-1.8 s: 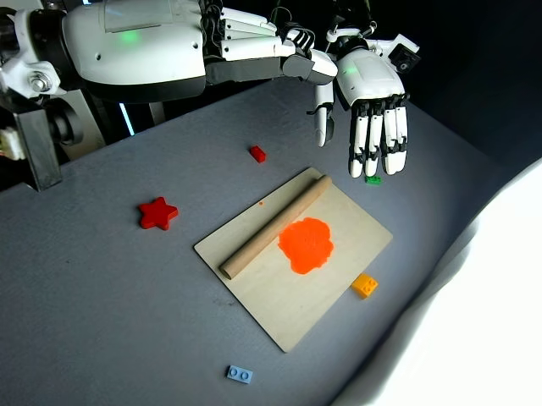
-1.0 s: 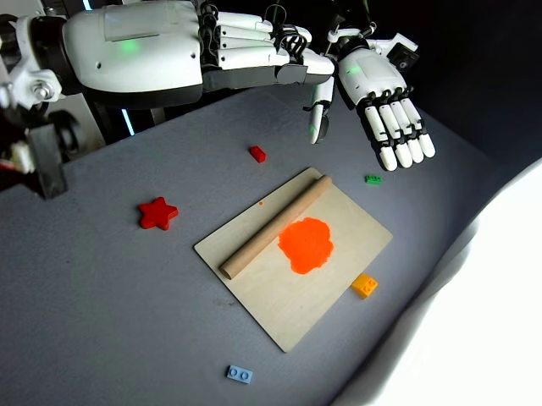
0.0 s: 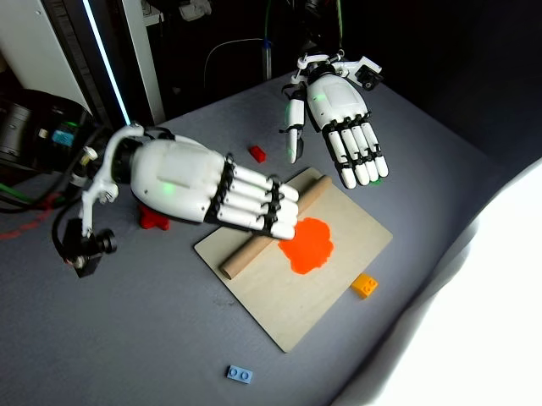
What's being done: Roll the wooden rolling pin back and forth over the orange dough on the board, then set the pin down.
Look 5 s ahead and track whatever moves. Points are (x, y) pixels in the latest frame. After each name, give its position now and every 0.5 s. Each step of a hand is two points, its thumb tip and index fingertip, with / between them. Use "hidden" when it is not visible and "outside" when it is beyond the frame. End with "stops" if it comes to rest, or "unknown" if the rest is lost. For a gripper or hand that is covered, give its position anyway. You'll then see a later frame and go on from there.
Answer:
wooden rolling pin: (276, 227) (276, 227) (276, 227) (276, 227) (277, 228) (278, 229) (278, 230) (277, 228) (281, 232) (286, 238) (289, 242)
left robot hand: (247, 186)/(297, 195) (264, 186)/(313, 212) (275, 202)/(321, 233) (282, 215)/(324, 247) (282, 217)/(323, 250) (281, 218)/(320, 250) (278, 218)/(316, 251) (277, 219)/(314, 252) (281, 222)/(318, 256) (283, 230)/(320, 267) (286, 236)/(322, 272)
right robot hand: (292, 162)/(351, 188) (291, 166)/(344, 193) (301, 169)/(355, 190) (295, 179)/(347, 200) (289, 188)/(340, 209) (285, 196)/(336, 217) (286, 201)/(337, 222) (290, 206)/(340, 227) (293, 209)/(343, 230) (295, 212)/(347, 233) (299, 217)/(352, 238)

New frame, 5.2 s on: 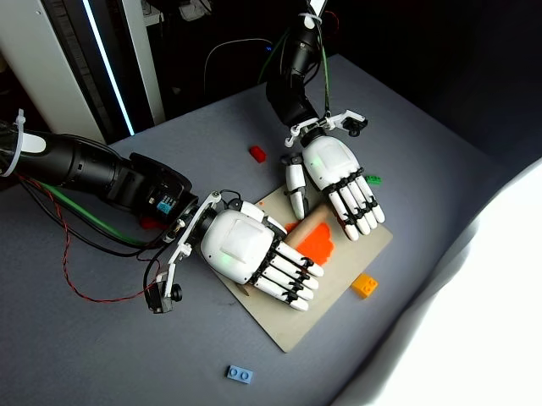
wooden rolling pin: (290, 244) (297, 250) (301, 255) (309, 262) (313, 266) (321, 275) stops
left robot hand: (287, 236)/(324, 272) (294, 242)/(330, 281) (297, 248)/(334, 288) (302, 259)/(339, 301) (305, 258)/(341, 300) (310, 257)/(347, 300) stops
right robot hand: (301, 219)/(354, 240) (304, 223)/(357, 244) (307, 228)/(361, 249) (310, 233)/(365, 254) (312, 236)/(368, 258) (313, 238)/(369, 261) (316, 240)/(371, 264) (319, 243)/(372, 267) (324, 244)/(375, 269) (330, 244)/(383, 268) (329, 244)/(379, 268)

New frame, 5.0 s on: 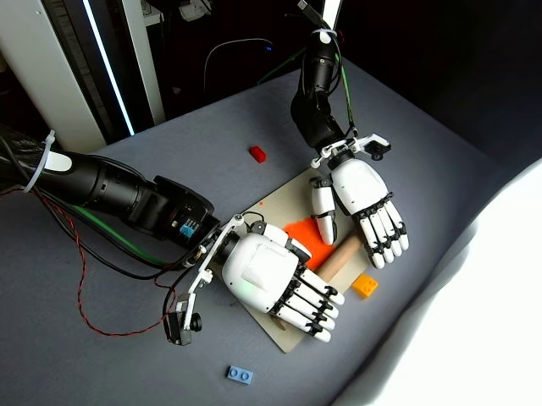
wooden rolling pin: (323, 277) (321, 277) (320, 276) (318, 274) (314, 270) (309, 263) (304, 257) (299, 252) (294, 246) (290, 240) (287, 234)
left robot hand: (311, 257)/(344, 300) (308, 259)/(342, 302) (306, 257)/(340, 301) (304, 256)/(338, 299) (301, 252)/(335, 295) (296, 248)/(330, 288) (293, 242)/(327, 282) (290, 237)/(323, 276) (286, 231)/(319, 270) (283, 228)/(315, 266) (279, 224)/(311, 262)
right robot hand: (329, 244)/(379, 268) (327, 244)/(378, 268) (326, 242)/(376, 266) (324, 240)/(375, 264) (321, 235)/(372, 259) (318, 232)/(368, 256) (315, 226)/(363, 250) (311, 220)/(359, 243) (307, 213)/(354, 236) (301, 208)/(347, 232) (296, 203)/(340, 228)

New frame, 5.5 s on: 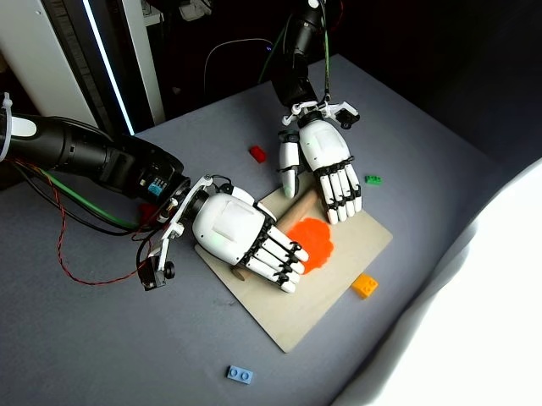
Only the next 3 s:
left robot hand: (276, 221)/(307, 258) (272, 217)/(304, 254) (271, 212)/(302, 249) (275, 212)/(307, 248) (282, 210)/(317, 249) (296, 200)/(338, 244) (294, 195)/(326, 244)
right robot hand: (290, 198)/(334, 223) (285, 195)/(329, 222) (286, 195)/(330, 222) (286, 195)/(330, 222) (296, 191)/(342, 218) (310, 182)/(364, 212) (313, 168)/(368, 202)

